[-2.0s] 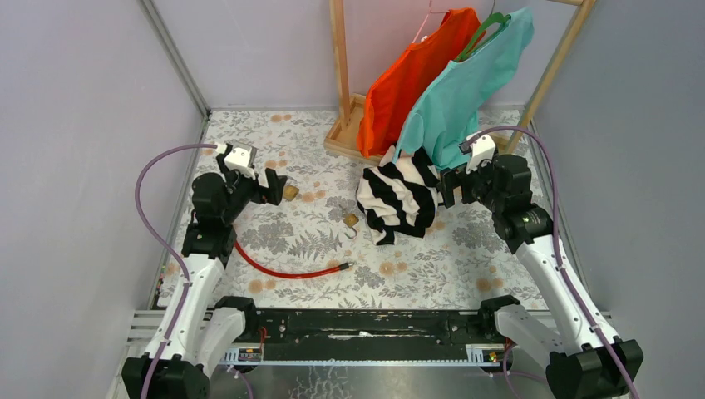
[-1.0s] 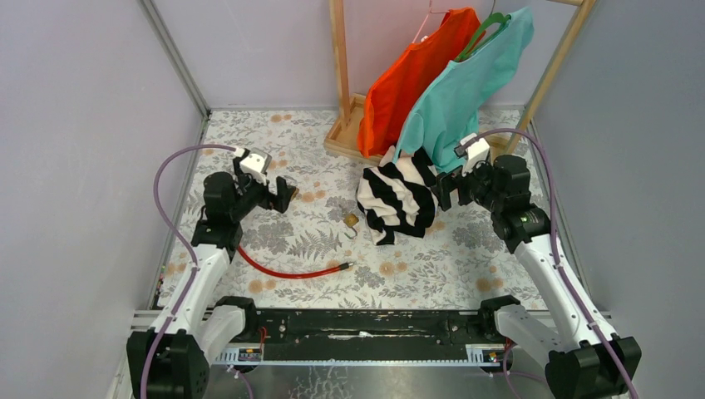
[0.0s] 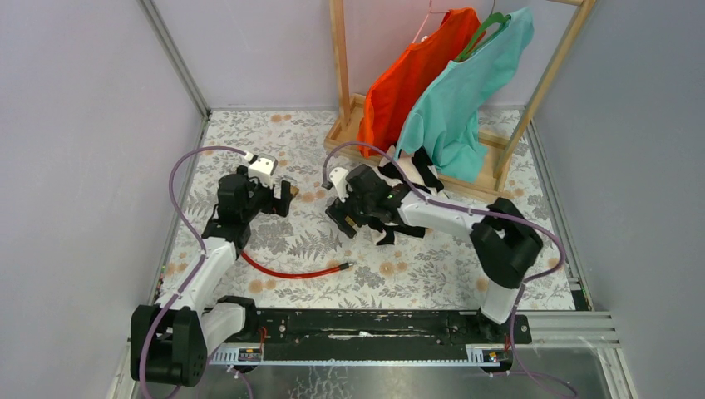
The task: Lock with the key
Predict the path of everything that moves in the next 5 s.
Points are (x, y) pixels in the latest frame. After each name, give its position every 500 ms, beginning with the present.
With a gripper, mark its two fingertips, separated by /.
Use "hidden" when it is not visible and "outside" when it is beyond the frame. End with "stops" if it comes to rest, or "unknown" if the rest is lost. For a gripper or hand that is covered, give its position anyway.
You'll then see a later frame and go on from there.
robot's left gripper: (265, 183)/(293, 193) (265, 181)/(293, 191) (268, 180)/(296, 192) (276, 181)/(301, 196) (297, 190)/(313, 207) (333, 203)/(339, 223) (351, 218)/(352, 235) (354, 231)/(354, 233) (355, 218)/(355, 221) stops
robot's right gripper: (341, 227)/(356, 207) (349, 230)/(361, 216) (355, 226)/(360, 220) (356, 226)/(356, 226) (362, 227)/(362, 227) (360, 232)/(360, 232) (358, 232)/(358, 232) (360, 229)/(360, 229) (366, 225)/(369, 209) (367, 223)/(368, 215) (366, 219)/(367, 214)

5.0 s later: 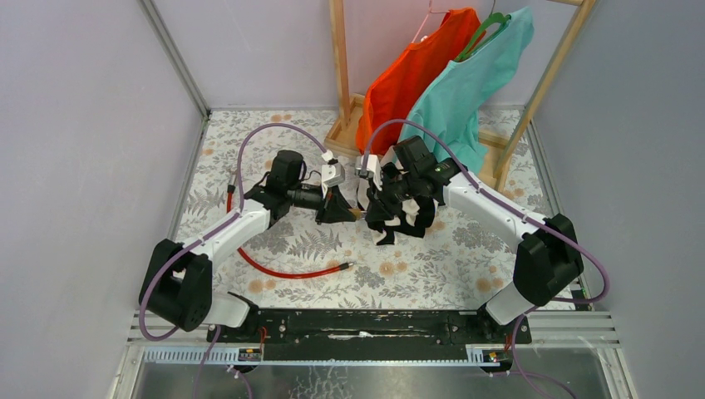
small brass padlock: (357, 213) (358, 215) (358, 216) (359, 217) (359, 219) (360, 220) (359, 222) (361, 225) stops
robot's left gripper: (357, 215)/(357, 217) (357, 216)/(357, 218) (357, 217)/(357, 219) (359, 218)/(359, 220) (360, 221)/(360, 224) (362, 222)/(362, 224) (361, 224)/(361, 226) (363, 226)/(363, 228) stops
robot's right gripper: (366, 219)/(367, 214) (367, 221)/(367, 221) (367, 223)/(367, 222) (367, 224)/(367, 224) (368, 227)/(368, 227) (369, 227)/(369, 227) (367, 230)/(367, 229) (367, 232)/(367, 231) (367, 233)/(367, 232) (367, 234)/(367, 234) (369, 234)/(370, 226)

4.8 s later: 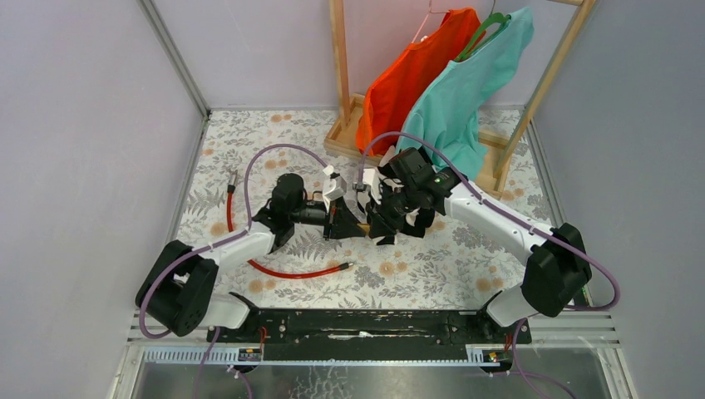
small brass padlock: (365, 228) (365, 226) (364, 223) (362, 221) (361, 220) (361, 219) (364, 214) (363, 214) (347, 230) (339, 221) hidden
robot's left gripper: (368, 229)/(368, 231) (368, 225)/(368, 228) (365, 215)/(366, 229) (359, 197)/(361, 216) (353, 213)/(353, 225) (355, 216)/(354, 225) (353, 219)/(353, 219) (322, 210)/(322, 210) (303, 205)/(303, 205) (314, 228)/(314, 228) (330, 243)/(330, 243)
robot's right gripper: (368, 236)/(369, 230) (370, 231)/(370, 230) (366, 226)/(366, 226) (366, 225)/(366, 225) (368, 223)/(368, 223) (368, 222)/(368, 222) (368, 219)/(368, 219) (372, 218)/(372, 218) (353, 236)/(353, 236) (341, 224)/(342, 223) (344, 217)/(349, 210)

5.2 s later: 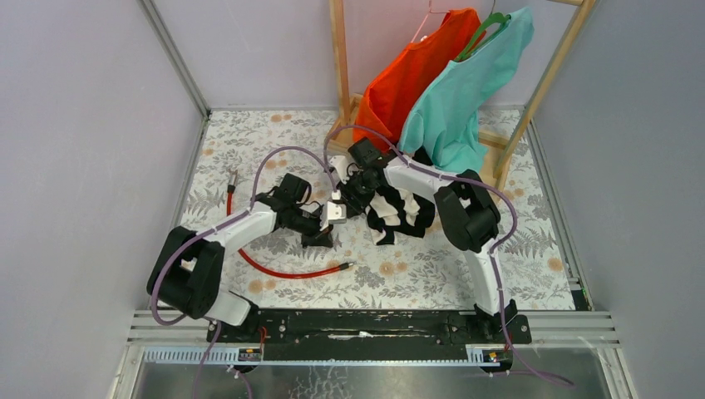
large brass padlock: hidden (291, 191) hidden (291, 191) (291, 191) (291, 191) hidden (303, 193) (334, 186) (340, 191) (341, 197)
small silver key: hidden hidden hidden hidden hidden (298, 197) (298, 197) (308, 199) (338, 197) hidden hidden
robot's left gripper: (334, 245)/(334, 245) (341, 233)/(342, 240) (332, 214)/(337, 231) (278, 188)/(294, 201) (275, 183)/(293, 191) (276, 186)/(292, 193) (283, 191)/(292, 196) (294, 191)/(302, 198) (328, 185)/(334, 196) (337, 191)/(343, 202) (339, 193)/(345, 204)
robot's right gripper: (348, 216)/(355, 205) (366, 211)/(374, 195) (365, 215)/(373, 196) (364, 217)/(372, 198) (364, 219)/(373, 199) (364, 220)/(372, 200) (364, 220)/(372, 200) (362, 218)/(371, 200) (349, 203)/(361, 188) (343, 198)/(351, 192) (341, 194)/(346, 191)

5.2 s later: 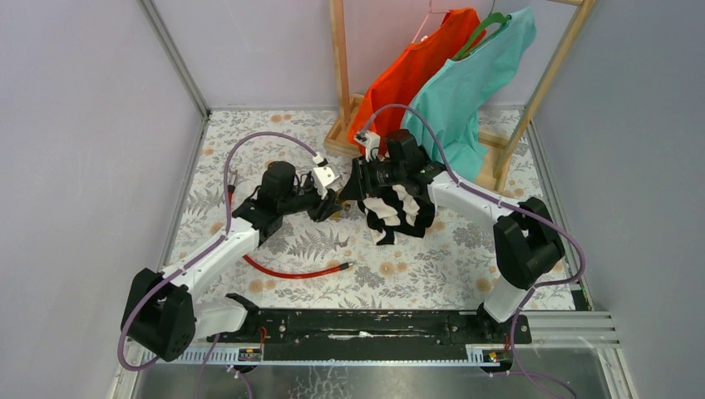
large brass padlock: (342, 198) (345, 200) (353, 205) (361, 216) (363, 214) (365, 213) (365, 210) stops
robot's left gripper: (338, 195)/(345, 205) (338, 195)/(345, 206) (339, 188)/(346, 211) (341, 198)/(343, 221) (345, 208)/(346, 220) (351, 214)/(351, 215) (349, 214)/(349, 215) (347, 213)/(347, 213) (349, 212)/(349, 213) stops
robot's right gripper: (340, 196)/(346, 194) (339, 199)/(343, 197) (356, 206)/(357, 202) (362, 219)/(362, 215) (360, 223)/(360, 219) (366, 214)/(366, 209) (364, 212)/(365, 206) (366, 211)/(367, 199) (363, 214)/(363, 205) stops

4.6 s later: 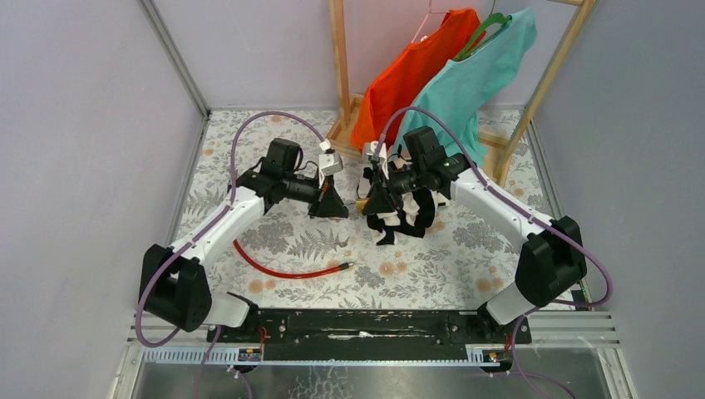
large brass padlock: (363, 205) (365, 206) (366, 210) (367, 213) (368, 216) (369, 219) (368, 218) (373, 199) stops
small silver key: (351, 204) (354, 209) (357, 214) (359, 216) (360, 219) (361, 221) (359, 221) (362, 199) stops
robot's left gripper: (350, 213)/(350, 213) (354, 214)/(354, 214) (359, 217)/(359, 218) (360, 220)/(360, 220) (362, 224)/(362, 224) (363, 226)/(363, 226) (362, 226)/(362, 227) (366, 208)/(366, 208) (368, 197)/(368, 198) (371, 197)/(371, 197) (370, 197)/(368, 208)
robot's right gripper: (362, 212)/(362, 207) (364, 213)/(364, 208) (366, 217)/(366, 213) (366, 220)/(366, 216) (367, 224)/(368, 219) (368, 225)/(368, 221) (366, 225)/(367, 222) (370, 205)/(371, 201) (369, 200)/(370, 195) (370, 206)/(370, 202) (373, 205)/(373, 200)

